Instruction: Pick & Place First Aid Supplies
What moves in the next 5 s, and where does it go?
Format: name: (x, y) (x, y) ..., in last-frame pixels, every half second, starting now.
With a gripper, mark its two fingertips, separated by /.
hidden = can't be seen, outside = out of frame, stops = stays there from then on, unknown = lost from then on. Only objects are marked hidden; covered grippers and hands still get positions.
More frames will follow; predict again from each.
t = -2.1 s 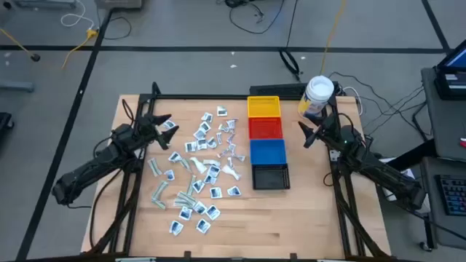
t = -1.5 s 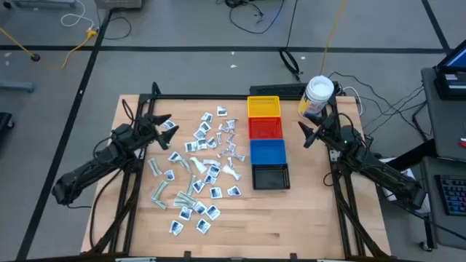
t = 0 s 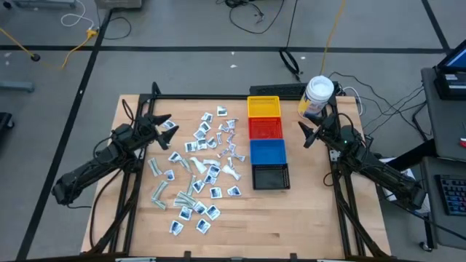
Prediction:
robot's left gripper: (173, 116)/(180, 127) (172, 116)/(179, 126) (172, 115)/(178, 125) (165, 111)/(174, 119) (174, 121)/(186, 122) (170, 141)/(185, 139) (162, 142)/(178, 149) (160, 140)/(175, 149) (163, 146)/(177, 154) (164, 148)/(175, 159) (170, 150)/(177, 164)

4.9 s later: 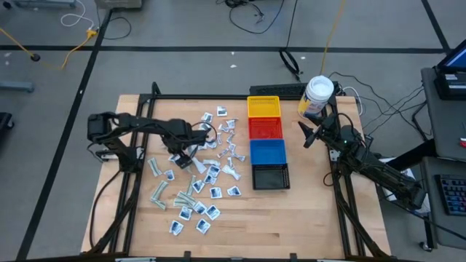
white and blue wipe packet: (175, 157) (175, 160) (175, 160) hidden hidden hidden (195, 132) (204, 128) (222, 114) (231, 100) (232, 107)
robot's left gripper: (168, 149)/(177, 163) (168, 154)/(174, 167) (173, 162)/(175, 165) (174, 163)/(174, 163) (177, 157)/(177, 157) (186, 152)/(186, 152) (199, 138)/(199, 138) (208, 134)/(208, 134) (226, 118)/(226, 118) (236, 107)/(236, 107) (242, 115)/(242, 115)
robot's right gripper: (297, 125)/(303, 119) (297, 125)/(303, 119) (297, 125)/(303, 119) (297, 125)/(303, 119) (297, 125)/(303, 119) (297, 125)/(303, 119) (297, 124)/(303, 118) (296, 123)/(300, 117) (277, 110)/(278, 102) (248, 114)/(247, 103) (237, 122)/(236, 111)

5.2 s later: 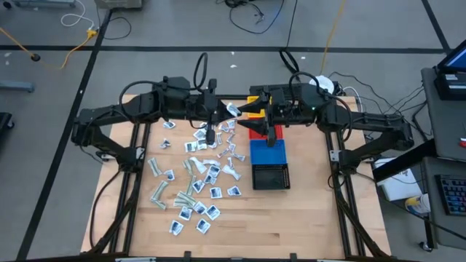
white and blue wipe packet: (233, 110) (232, 114) (242, 116) (251, 119) (258, 127) (265, 135) (271, 145) (274, 163) (277, 177) stops
robot's left gripper: (242, 116)/(242, 116) (242, 119)/(242, 119) (233, 115)/(233, 121) (213, 117)/(213, 131) (208, 119)/(208, 133) (208, 119)/(208, 133) (208, 119)/(208, 133) (208, 119)/(208, 133) (208, 119)/(208, 133) (206, 121)/(207, 135) (206, 122)/(206, 135)
robot's right gripper: (237, 121)/(236, 109) (236, 119)/(236, 118) (240, 118)/(240, 118) (256, 121)/(256, 121) (270, 121)/(270, 121) (272, 119)/(272, 119) (276, 150)/(276, 150) (281, 174)/(281, 174) (280, 179)/(280, 176) (264, 170)/(264, 159) (253, 135)/(253, 123)

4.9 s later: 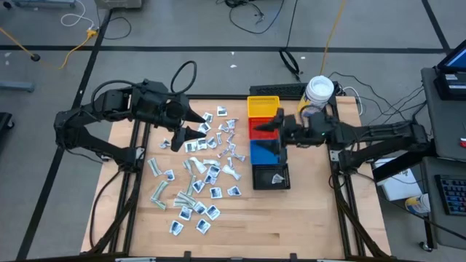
white and blue wipe packet: (191, 147) (191, 147) (191, 147) (191, 147) (191, 147) (191, 148) hidden hidden (196, 108) (220, 119) (235, 125)
robot's left gripper: (206, 122)/(206, 135) (191, 123)/(197, 134) (176, 120)/(185, 128) (182, 132)/(192, 139) (185, 141)/(195, 147) (187, 146)/(195, 151) (188, 146)/(189, 147) (197, 131)/(197, 131) (194, 111)/(194, 111) (219, 122)/(219, 122) (237, 127)/(237, 127)
robot's right gripper: (252, 140)/(253, 128) (253, 130)/(254, 118) (253, 130)/(254, 118) (253, 132)/(253, 119) (253, 132)/(253, 119) (253, 132)/(253, 119) (253, 132)/(253, 119) (253, 133)/(253, 121) (252, 134)/(252, 123) (242, 131)/(241, 119) (242, 135)/(240, 122)

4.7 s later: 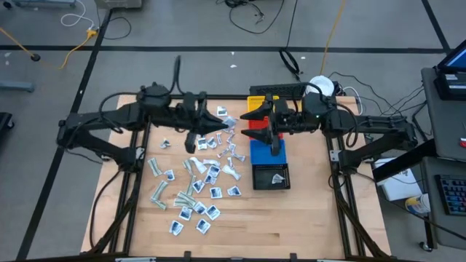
white and blue wipe packet: (229, 123) (239, 127) (249, 141) (259, 155) (267, 168) (264, 176) (261, 182) stops
robot's left gripper: (229, 125)/(229, 125) (237, 127)/(237, 127) (232, 130)/(230, 137) (221, 131)/(220, 142) (220, 131)/(219, 141) (220, 134)/(218, 144) (217, 135)/(217, 144) (191, 132)/(199, 135) (160, 125)/(171, 126) (152, 127)/(163, 128) (157, 138)/(167, 139)
robot's right gripper: (241, 131)/(240, 118) (242, 136)/(241, 128) (250, 139)/(250, 139) (272, 161)/(272, 161) (273, 172)/(273, 172) (273, 176)/(273, 175) (272, 180)/(272, 170) (265, 172)/(266, 161) stops

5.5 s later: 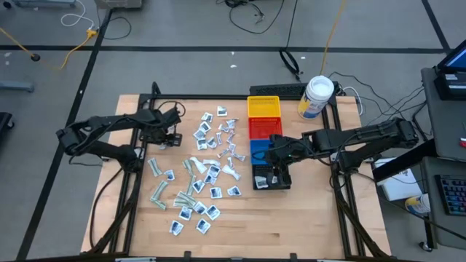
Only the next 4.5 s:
small crumpled white packet: (163, 145) (163, 145) hidden (193, 97) (214, 104) (234, 111) (246, 119) (247, 121) (248, 128) (257, 142)
robot's left gripper: (159, 145)/(169, 147) (165, 147)/(165, 147) (183, 127)/(183, 127) (188, 91)/(188, 91) (199, 94)/(199, 94) (237, 114)/(237, 114) (249, 124)/(249, 124) (249, 120)/(248, 124) (245, 111)/(244, 123) (228, 108)/(228, 122)
robot's right gripper: (264, 171)/(262, 160) (261, 166)/(260, 156) (259, 165)/(258, 156) (257, 159)/(256, 149) (250, 137)/(253, 126) (245, 127)/(247, 114) (245, 131)/(245, 119) (245, 129)/(245, 128) (246, 134)/(246, 134) (259, 147)/(259, 147)

